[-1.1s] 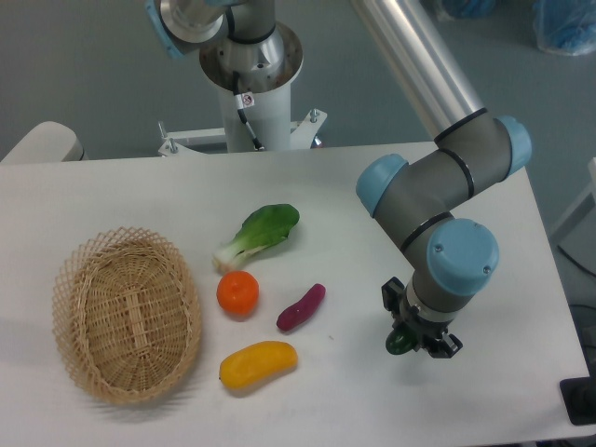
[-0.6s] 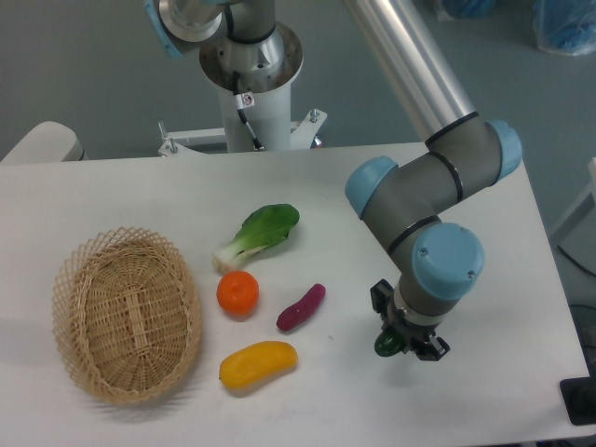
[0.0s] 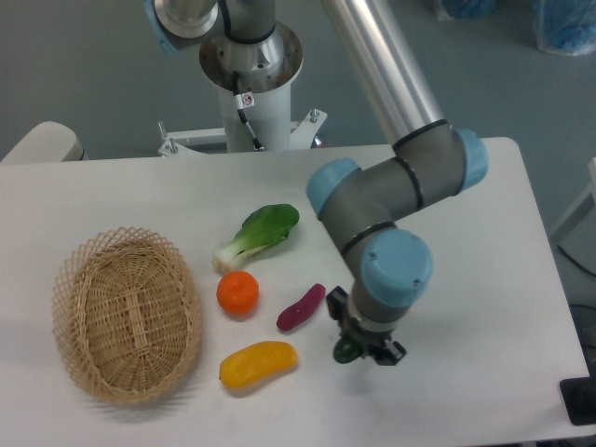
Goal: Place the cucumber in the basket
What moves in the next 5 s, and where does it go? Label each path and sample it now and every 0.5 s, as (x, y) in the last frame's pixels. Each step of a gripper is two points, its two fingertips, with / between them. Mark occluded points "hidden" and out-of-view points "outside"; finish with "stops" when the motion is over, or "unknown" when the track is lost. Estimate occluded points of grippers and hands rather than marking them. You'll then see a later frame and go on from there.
dark green cucumber: (374, 319) (304, 312) (235, 300) (182, 297) (159, 306) (154, 316) stops
gripper: (353, 348)/(347, 343) (282, 343)/(276, 338) (215, 323)/(209, 318) (161, 321)/(155, 316) (135, 337)/(128, 333) (149, 349)/(105, 322) (167, 354)/(121, 327) (256, 356)/(215, 324) (342, 356)/(303, 318) (407, 355)/(368, 316) (412, 357)/(374, 318)

